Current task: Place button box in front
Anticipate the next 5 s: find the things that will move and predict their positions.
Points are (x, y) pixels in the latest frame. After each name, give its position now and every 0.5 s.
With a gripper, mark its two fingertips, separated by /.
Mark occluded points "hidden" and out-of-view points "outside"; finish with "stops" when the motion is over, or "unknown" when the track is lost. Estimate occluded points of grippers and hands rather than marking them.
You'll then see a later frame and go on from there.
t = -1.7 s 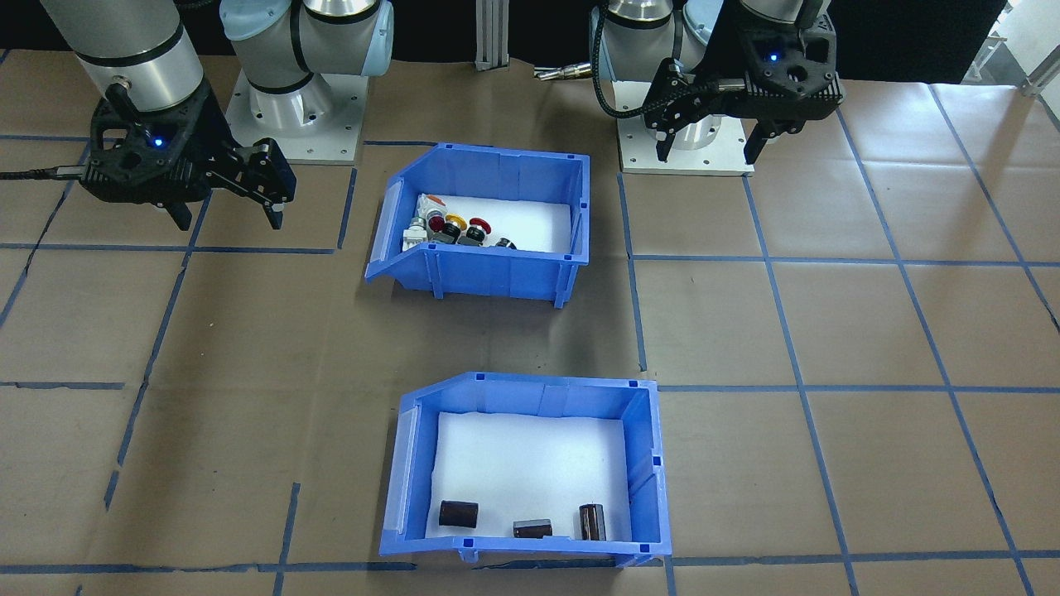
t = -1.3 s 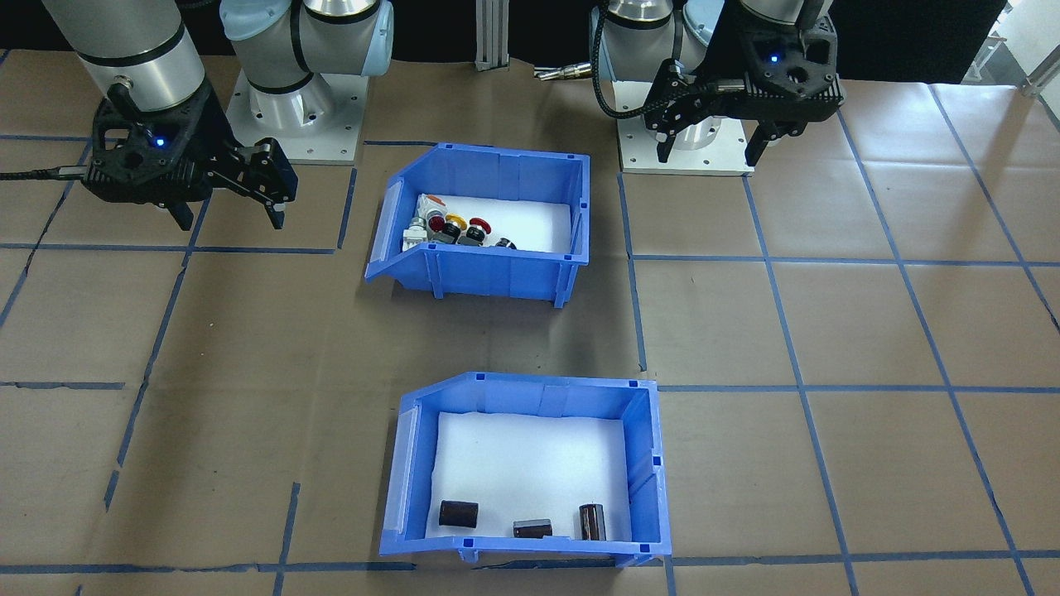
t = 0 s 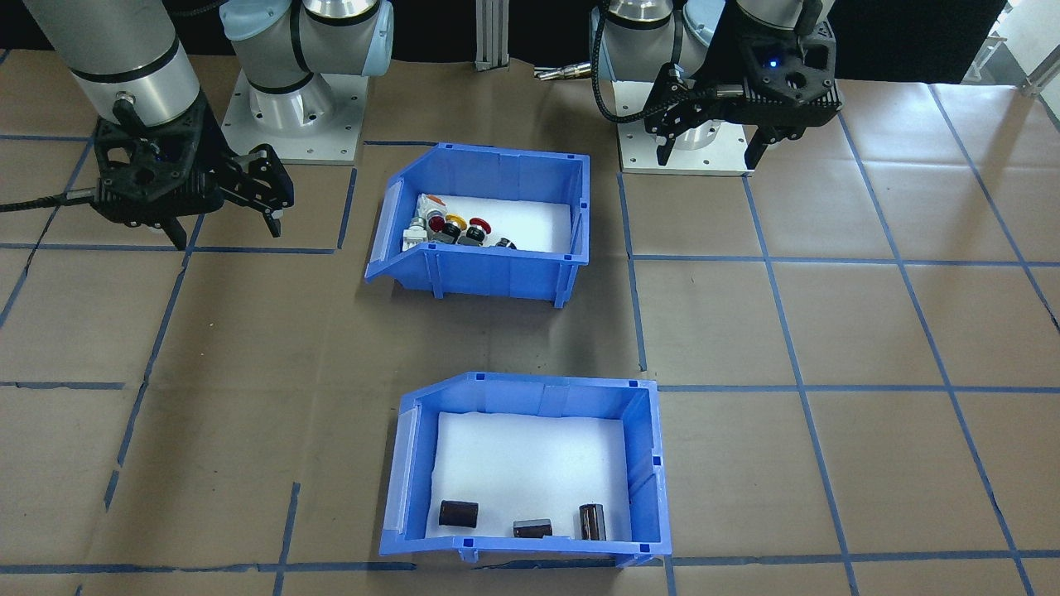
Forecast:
blue bin with black cylinders: (527, 469) (527, 469) (527, 469) (527, 469) (527, 469) (527, 469) (527, 469) (527, 469) (513, 473) (480, 483) (448, 493)
robot's left gripper: (747, 164)/(665, 160) (746, 165)/(666, 164) (747, 167)/(671, 176) (737, 145)/(671, 168) (688, 87)/(659, 129) (634, 70)/(630, 115) (606, 68)/(608, 114) (582, 86)/(586, 132) (554, 96)/(555, 142) (537, 116)/(541, 159) (529, 130)/(531, 173)
robot's right gripper: (274, 232)/(186, 243) (273, 268)/(184, 302) (292, 292)/(217, 350) (370, 317)/(320, 388) (477, 344)/(453, 417) (553, 331)/(546, 399) (571, 349)/(569, 413) (557, 371)/(554, 425) (554, 400)/(554, 411) (550, 403)/(550, 403) (503, 417)/(503, 417)

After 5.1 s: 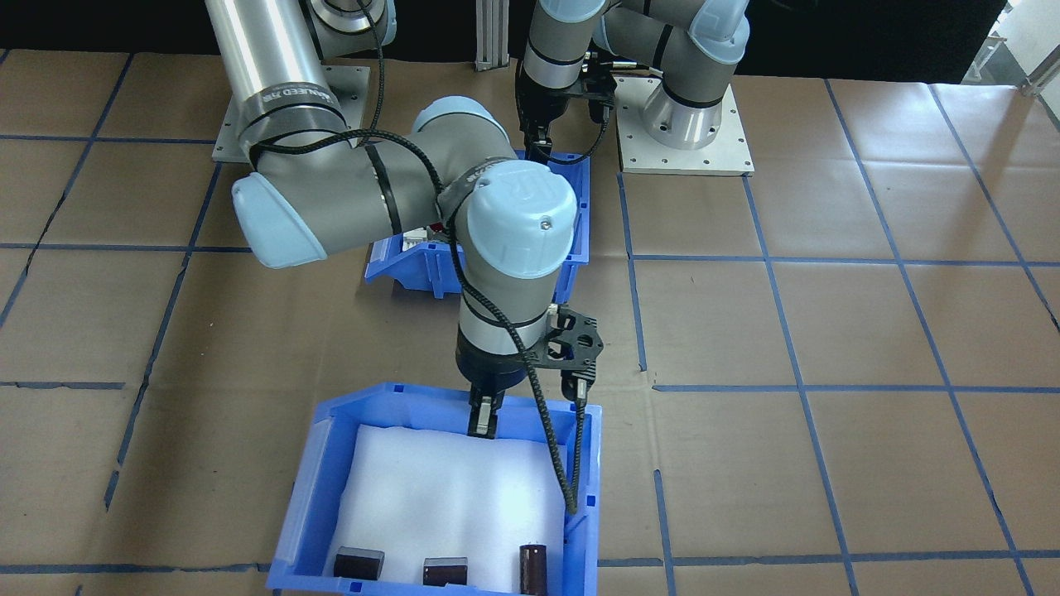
blue bin with push buttons: (482, 223) (482, 223) (490, 226) (523, 238) (550, 266) (559, 355) (568, 444) (547, 486) (507, 495) (477, 502) (477, 502)
blue bin with black cylinders: (442, 495) (289, 490) (165, 465) (125, 382) (93, 315) (96, 312) (98, 308) (132, 294) (186, 273) (245, 256) (315, 250)
robot's left gripper: (526, 133)/(528, 175) (520, 144)/(521, 179) (514, 176)/(514, 177) (511, 182)/(511, 182) (584, 199)/(584, 199) (650, 244)/(650, 244) (634, 357)/(634, 357) (530, 429)/(530, 434) (495, 396)/(494, 462) (496, 356)/(491, 424) (605, 269)/(572, 329)
robot's right gripper: (483, 420)/(483, 421) (345, 430)/(345, 430) (185, 383)/(185, 383) (92, 299)/(92, 299) (109, 240)/(109, 240) (111, 237)/(111, 238) (114, 236)/(113, 237) (130, 230)/(129, 232) (186, 204)/(186, 206) (268, 194)/(268, 195) (339, 189)/(339, 191)

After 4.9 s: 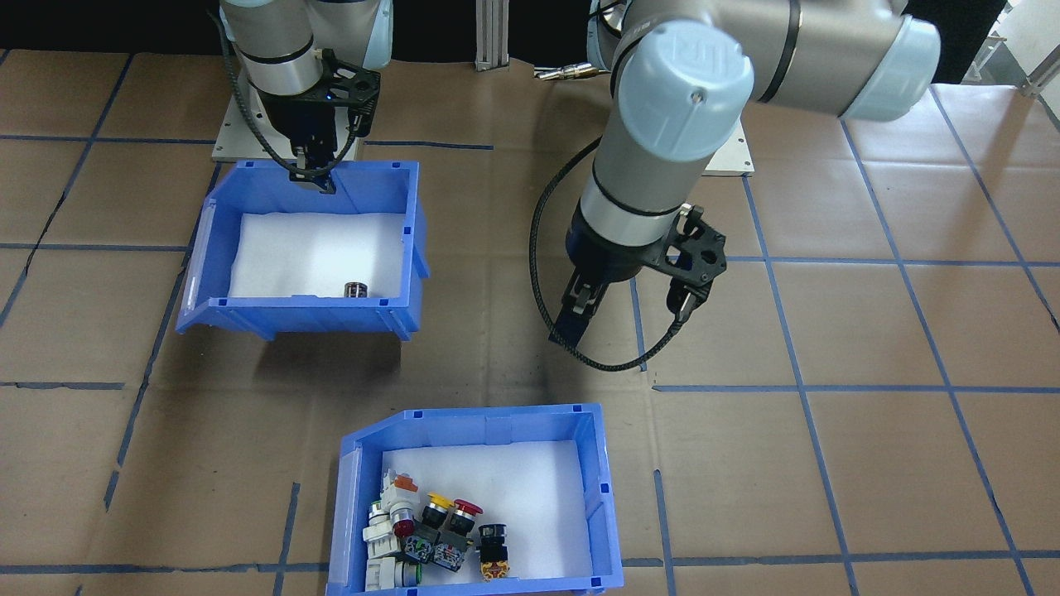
blue bin with black cylinders: (308, 250) (371, 251) (422, 258) (433, 258) (442, 258) stops
robot's left gripper: (591, 279)/(562, 340) (708, 231)/(634, 259) (732, 198)/(647, 202) (718, 215)/(636, 202) (729, 221)/(648, 206) (754, 216)/(672, 204) stops
robot's right gripper: (332, 189)/(332, 191) (393, 193)/(392, 195) (438, 202)/(438, 203) (458, 193)/(457, 211) (463, 177)/(460, 218) (459, 179)/(452, 221) (410, 164)/(388, 211) (316, 172)/(261, 216) (251, 214)/(165, 236) (253, 264)/(160, 269) (259, 267)/(168, 269)

